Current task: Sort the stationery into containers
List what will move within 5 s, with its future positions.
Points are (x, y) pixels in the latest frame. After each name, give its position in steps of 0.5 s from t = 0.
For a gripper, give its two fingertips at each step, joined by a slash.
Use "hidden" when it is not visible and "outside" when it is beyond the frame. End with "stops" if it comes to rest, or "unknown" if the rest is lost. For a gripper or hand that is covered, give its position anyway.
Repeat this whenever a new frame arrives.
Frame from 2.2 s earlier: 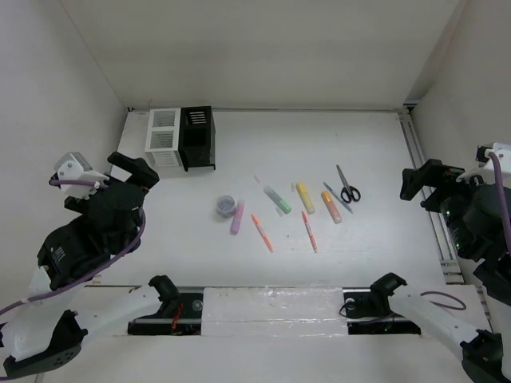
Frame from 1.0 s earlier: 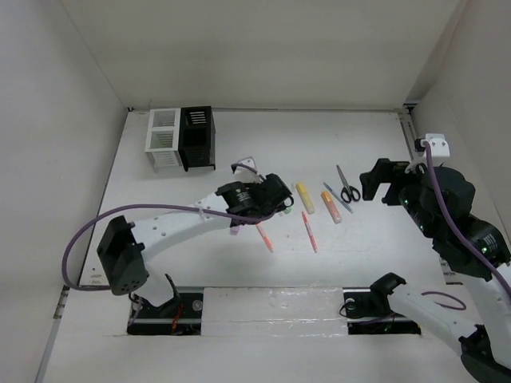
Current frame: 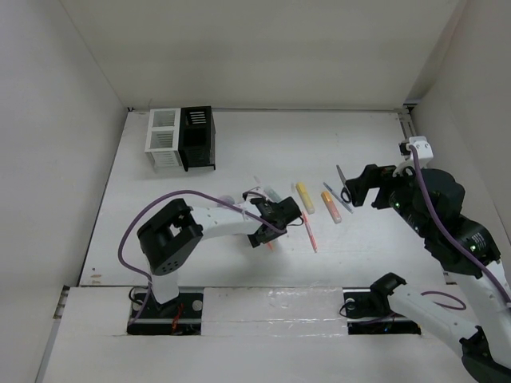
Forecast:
orange pen: (262, 232) (261, 232) (260, 231) (263, 235) (255, 225) (239, 213) (224, 208) (212, 204) stops
robot's left gripper: (259, 240)/(274, 234) (257, 242)/(268, 236) (260, 241)/(265, 239) (268, 239)/(270, 239) (259, 240)/(261, 239) (238, 205)/(240, 205) (212, 205)/(214, 205) (213, 210)/(215, 211) stops
robot's right gripper: (348, 180)/(379, 176) (344, 183)/(374, 178) (344, 184)/(375, 179) (341, 187)/(370, 181) (330, 181)/(359, 177) (286, 178)/(310, 175) (253, 169)/(269, 163) (247, 166)/(261, 159) (252, 179)/(264, 173) stops

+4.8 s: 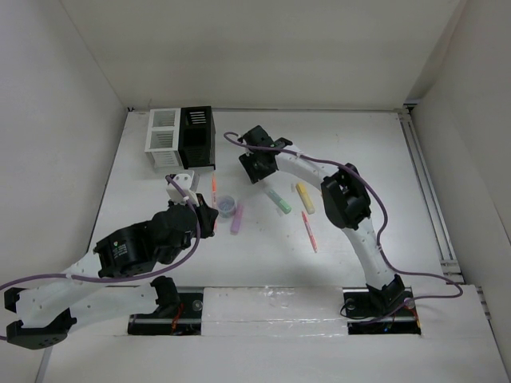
orange pen: (214, 202) (214, 202) (212, 203) (242, 199) (253, 199) (262, 199) (263, 198) (263, 196) (259, 194) stops
clear cap of orange pen: hidden hidden hidden hidden hidden (273, 152) (269, 158) (267, 162) (263, 164) stops
robot's left gripper: (215, 211)/(217, 211) (215, 210)/(217, 210) (213, 210)/(215, 210) (240, 207)/(242, 208) (259, 206)/(260, 207) (263, 208)/(264, 209) (261, 206)/(263, 207) (260, 204)/(262, 205) (256, 201)/(258, 202) (257, 199)/(259, 199) (256, 197)/(258, 197)
robot's right gripper: (253, 182)/(262, 177) (255, 180)/(260, 177) (257, 179)/(257, 179) (280, 126)/(280, 126) (299, 131)/(299, 131) (275, 148)/(275, 148) (270, 156)/(270, 156) (267, 160)/(267, 160) (263, 162)/(263, 162) stops

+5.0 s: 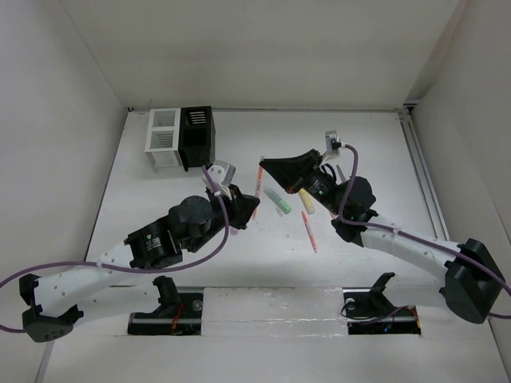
orange pen: (258, 191) (257, 190) (255, 191) (253, 193) (252, 194) (251, 195) (248, 183) (244, 170) hidden (176, 96) (168, 97)
clear cap of orange pen: (262, 162) (261, 161) (259, 163) (257, 165) (256, 166) (254, 168) (248, 154) (240, 143) hidden (164, 73) (154, 73)
robot's left gripper: (256, 197)/(258, 197) (256, 196)/(258, 196) (254, 197)/(256, 198) (250, 199)/(252, 200) (249, 200)/(251, 201) (248, 201)/(250, 202) (246, 190)/(248, 191) (247, 180)/(249, 180) (221, 138)/(223, 137) (174, 93)/(176, 92) (156, 93)/(158, 92)
robot's right gripper: (261, 162)/(261, 162) (259, 162)/(259, 162) (258, 165)/(258, 165) (255, 167)/(255, 167) (255, 169)/(255, 169) (253, 170)/(253, 170) (247, 187)/(249, 181) (263, 187)/(268, 175) (304, 183)/(311, 170) (295, 203)/(301, 191) (294, 207)/(300, 193)

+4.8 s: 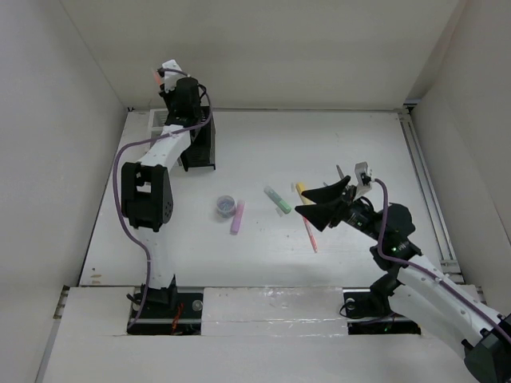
orange pen: (168, 97) hidden hidden hidden hidden hidden hidden (191, 118) stops
clear cap of orange pen: (154, 73) hidden hidden hidden hidden hidden hidden (184, 107) stops
robot's left gripper: (166, 99)/(168, 99) (169, 95)/(171, 94) (191, 104)/(193, 103) (195, 115)/(196, 114) (195, 115)/(199, 113) (193, 106)/(208, 100) (191, 83)/(220, 69) (189, 159)/(216, 143) (258, 211)/(288, 207) (298, 229)/(326, 226) (300, 233)/(320, 230)
robot's right gripper: (296, 206)/(302, 192) (291, 207)/(298, 194) (288, 209)/(294, 196) (286, 210)/(293, 197) (285, 212)/(292, 199) (283, 212)/(290, 199) (282, 188)/(301, 178) (302, 196)/(328, 193) (347, 186)/(376, 192) (390, 175)/(419, 189) (377, 181)/(406, 191)

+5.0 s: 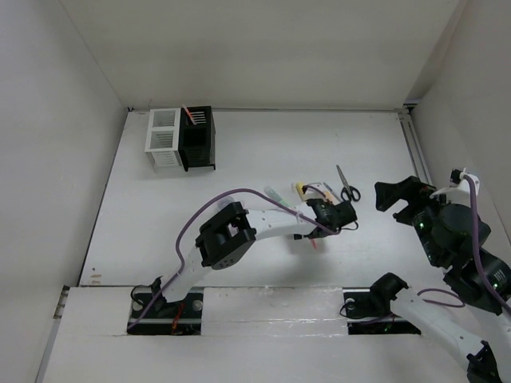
pink-red pen: (309, 231) (307, 218) (305, 204) (274, 194) (239, 190) hidden (226, 200) (227, 201) (227, 202) (229, 202) (234, 203)
robot's left gripper: (300, 233)/(322, 230) (305, 233)/(307, 233) (297, 229)/(299, 229) (247, 190)/(249, 189) (216, 200)/(218, 200) (222, 202)/(223, 202) (223, 203)/(225, 204) (225, 204)/(227, 204) (225, 205)/(227, 205) (225, 205)/(227, 205) (234, 204)/(235, 205)
robot's right gripper: (378, 181)/(407, 191) (370, 180)/(397, 187) (367, 177)/(394, 184) (319, 179)/(346, 182) (285, 170)/(300, 168) (283, 174)/(294, 173) (287, 176)/(298, 175) (288, 182)/(298, 181) (289, 184)/(296, 183) (292, 184)/(292, 184) (279, 154)/(279, 154)

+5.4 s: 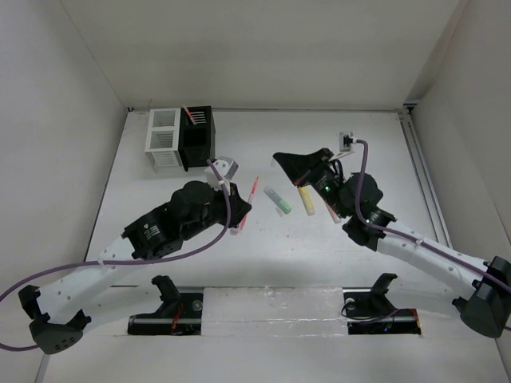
pink-red pen: (249, 203) (258, 203) (260, 204) (259, 203) (257, 202) (256, 201) (254, 200) (252, 198) (252, 196) (255, 194) (256, 192)
clear cap of pink-red pen: (273, 161) (275, 161) (271, 163) (269, 165) (270, 166) (268, 167) (266, 168) (264, 169) (265, 167) stops
robot's left gripper: (248, 205)/(250, 205) (258, 203)/(259, 204) (260, 205)/(261, 206) (257, 203)/(258, 204) (256, 202)/(257, 203) (255, 202)/(257, 203) (253, 200)/(255, 201) (251, 200)/(252, 201) (251, 196)/(252, 197) (253, 193)/(255, 194) (255, 191)/(256, 192)
robot's right gripper: (276, 153)/(276, 153) (279, 155)/(279, 155) (275, 156)/(275, 156) (274, 159)/(274, 159) (275, 159)/(275, 159) (270, 161)/(270, 161) (265, 165)/(265, 165) (263, 167)/(263, 167) (265, 165)/(265, 165) (266, 162)/(266, 162) (263, 161)/(263, 161)

